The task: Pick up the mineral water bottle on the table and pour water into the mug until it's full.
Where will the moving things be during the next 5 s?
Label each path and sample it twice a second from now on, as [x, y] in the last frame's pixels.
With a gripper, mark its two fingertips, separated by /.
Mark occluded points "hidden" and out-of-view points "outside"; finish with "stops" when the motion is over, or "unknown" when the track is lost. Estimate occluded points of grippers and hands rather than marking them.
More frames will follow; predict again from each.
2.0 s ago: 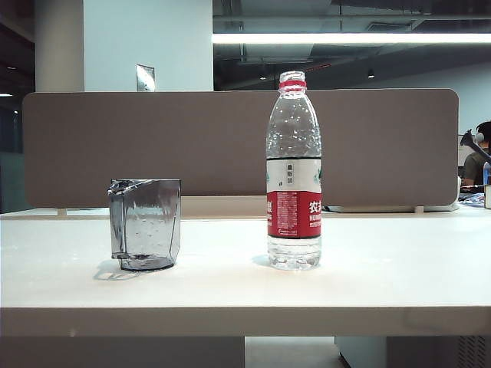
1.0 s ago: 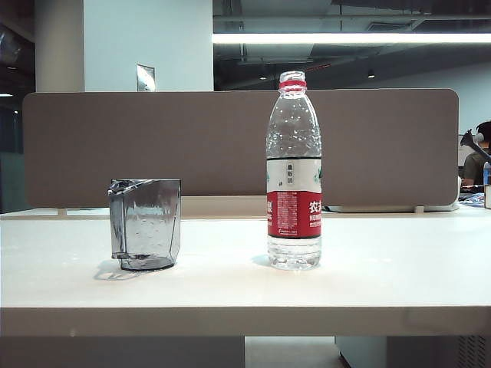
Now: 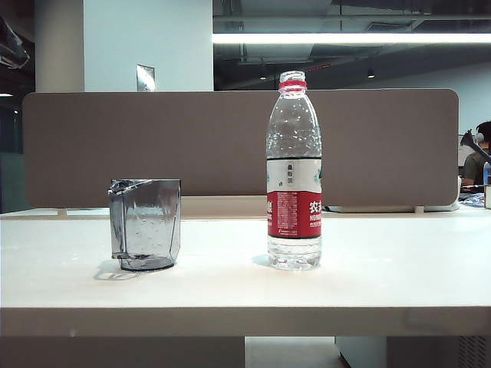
robot's right gripper: outside outside outside outside [438, 5]/[438, 5] [411, 153]/[412, 153] [369, 166]/[370, 166] [298, 201]/[355, 205] [271, 183]/[329, 190] [252, 192]/[308, 198] [268, 195]/[298, 198]

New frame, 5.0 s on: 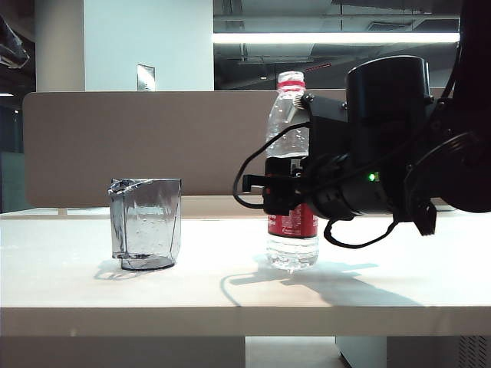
clear water bottle with red and white label: [292, 173] [283, 170] [268, 153] [248, 133] [253, 139] [255, 143] [254, 143] [249, 124] [250, 135] [255, 137] [258, 138]
robot's right gripper: [267, 195]/[298, 198] [270, 199]/[289, 193] [266, 181]/[280, 169] [253, 157]/[263, 142] [262, 162]/[269, 146] [266, 165]/[270, 147] [267, 165]/[269, 147] [264, 145]/[265, 128] [264, 153]/[263, 136] [269, 153]/[267, 135] [276, 151]/[271, 133]

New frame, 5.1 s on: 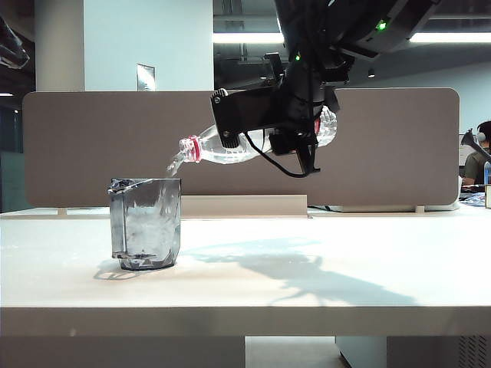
clear water bottle with red and white label: [259, 138] [257, 127] [245, 131] [262, 135] [280, 153] [284, 171] stops
robot's right gripper: [276, 150]/[271, 133] [274, 139]/[269, 121] [262, 150]/[263, 133] [241, 160]/[258, 154] [266, 193]/[287, 194] [247, 194]/[298, 197] [271, 186]/[327, 187] [348, 159]/[400, 160] [409, 119]/[411, 120] [477, 143]/[477, 143] outside

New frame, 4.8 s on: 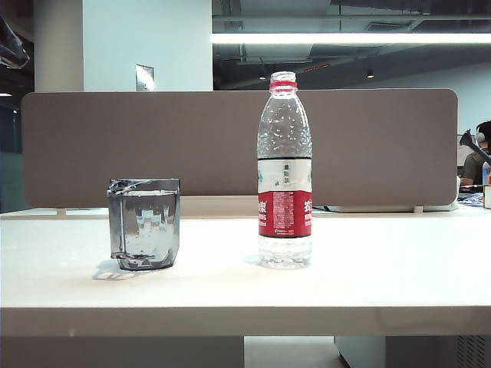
robot's left gripper: [20, 62]/[20, 62] [20, 62]/[20, 62] [20, 62]/[20, 62] [20, 62]/[20, 62] outside outside outside outside outside outside outside

